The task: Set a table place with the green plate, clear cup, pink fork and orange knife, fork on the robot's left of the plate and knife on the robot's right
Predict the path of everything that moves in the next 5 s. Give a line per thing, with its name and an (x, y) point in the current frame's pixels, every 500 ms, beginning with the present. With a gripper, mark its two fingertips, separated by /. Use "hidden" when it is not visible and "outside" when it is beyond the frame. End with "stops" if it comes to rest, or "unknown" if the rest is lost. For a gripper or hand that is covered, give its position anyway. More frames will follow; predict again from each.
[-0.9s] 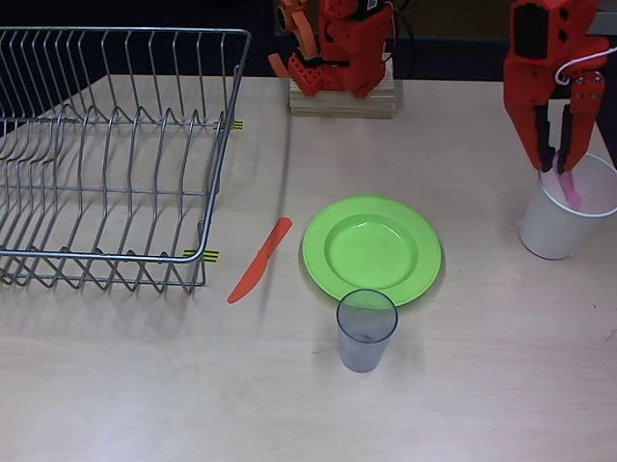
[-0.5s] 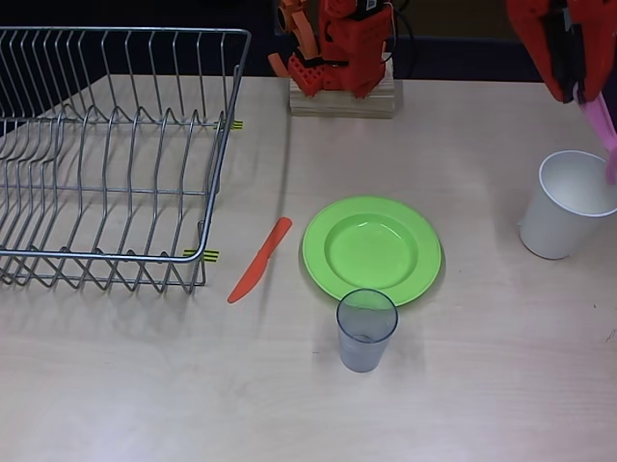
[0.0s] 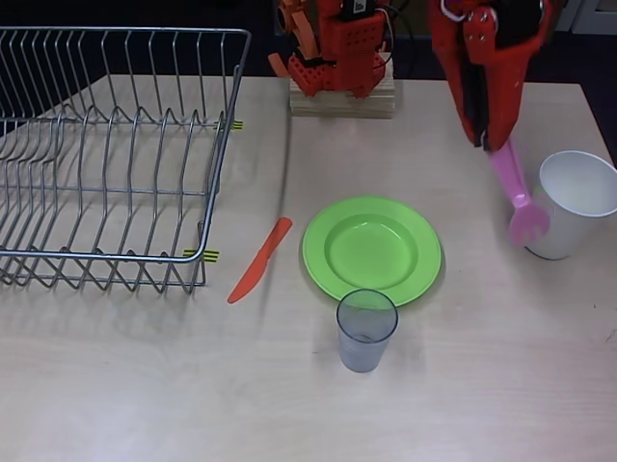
pink plastic fork: (518, 195) (503, 236) (490, 261) (481, 263) (472, 264) (471, 269) (466, 270) stops
gripper: (476, 153)/(477, 153) (449, 222)/(449, 222) (453, 211)/(453, 212) (462, 207)/(462, 208) (470, 215)/(470, 215) (469, 223)/(464, 224) (475, 226)/(460, 230) (460, 170)/(460, 170) (395, 172)/(395, 172) (377, 162)/(377, 162) (368, 159)/(368, 159)

